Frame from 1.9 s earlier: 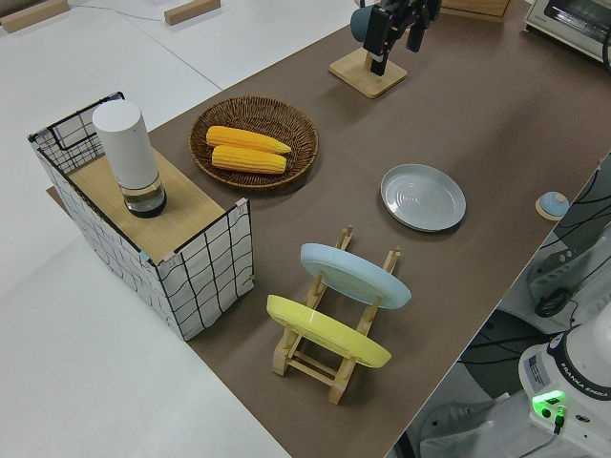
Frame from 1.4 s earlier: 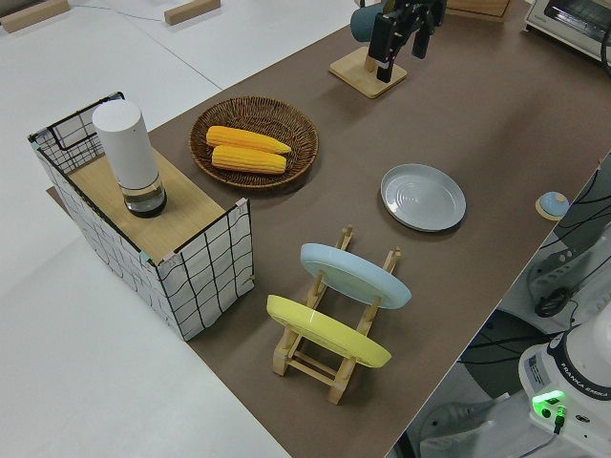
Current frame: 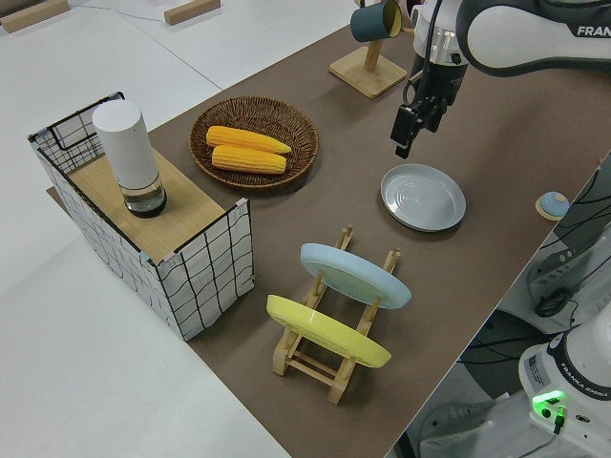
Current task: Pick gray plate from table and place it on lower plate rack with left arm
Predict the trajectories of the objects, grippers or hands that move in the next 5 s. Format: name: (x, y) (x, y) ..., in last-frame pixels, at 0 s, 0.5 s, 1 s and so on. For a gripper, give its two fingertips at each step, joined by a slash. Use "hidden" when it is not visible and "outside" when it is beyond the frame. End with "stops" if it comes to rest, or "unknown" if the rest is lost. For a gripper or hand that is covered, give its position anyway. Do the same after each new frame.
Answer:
gray plate: (423, 198) (423, 198) (423, 198) (423, 198) (423, 198) (423, 198) (420, 193) (417, 175) (428, 139) (438, 107) (437, 115)
black robot gripper: (402, 156)/(431, 130) (398, 180)/(426, 154) (394, 204)/(421, 178) (392, 220)/(417, 196) (395, 222)/(413, 204) (397, 223)/(408, 212) (397, 215)/(404, 208) (395, 190)/(401, 183) (405, 152)/(410, 146) (414, 118)/(419, 111) (414, 122)/(418, 116)

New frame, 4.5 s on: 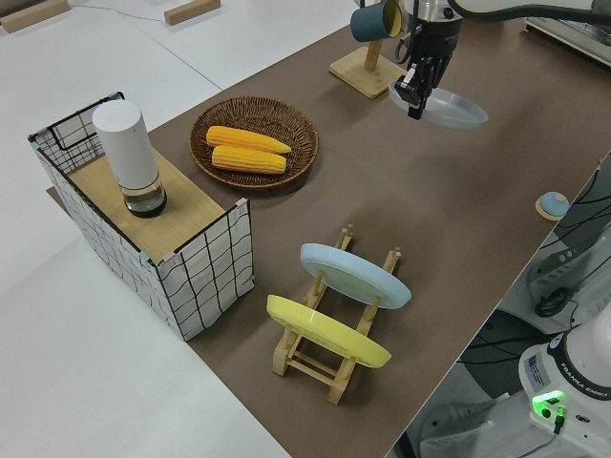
gray plate: (438, 106) (437, 115) (427, 129) (414, 145) (401, 160) (398, 184) (395, 207) (386, 218) (383, 223) (383, 225) (383, 228)
black robot gripper: (414, 117)/(419, 111) (414, 122)/(418, 115) (405, 126)/(411, 120) (395, 129)/(401, 124) (385, 132)/(391, 128) (384, 156)/(390, 152) (383, 180)/(389, 177) (374, 196)/(379, 192) (371, 203)/(377, 199) (372, 206)/(378, 202) (371, 209)/(377, 206)

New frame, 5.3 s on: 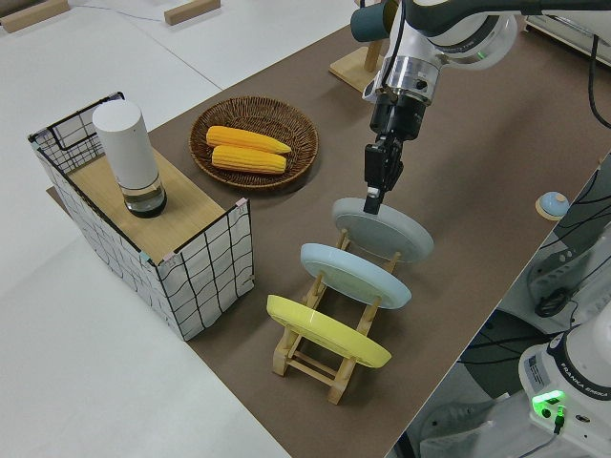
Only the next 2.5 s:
black robot gripper: (370, 212)/(376, 208) (367, 207)/(380, 209) (366, 198)/(384, 203) (374, 162)/(393, 157) (381, 127)/(402, 111) (388, 98)/(409, 74)

